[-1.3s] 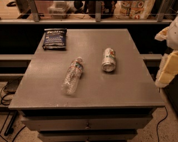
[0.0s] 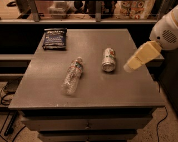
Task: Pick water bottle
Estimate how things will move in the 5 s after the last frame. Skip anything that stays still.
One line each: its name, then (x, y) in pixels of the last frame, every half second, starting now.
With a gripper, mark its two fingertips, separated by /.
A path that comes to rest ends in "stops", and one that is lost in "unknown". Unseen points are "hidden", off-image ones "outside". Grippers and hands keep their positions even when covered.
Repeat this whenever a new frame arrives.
robot gripper: (127, 69)/(150, 47) (125, 67)/(149, 45) (113, 65)/(137, 45) (94, 65)/(120, 45) (73, 68)/(99, 47) (62, 70)/(89, 49) (58, 72)/(87, 52) (56, 74)/(88, 55) (58, 77)/(85, 62) (63, 78)/(80, 70) (64, 78)/(77, 71)

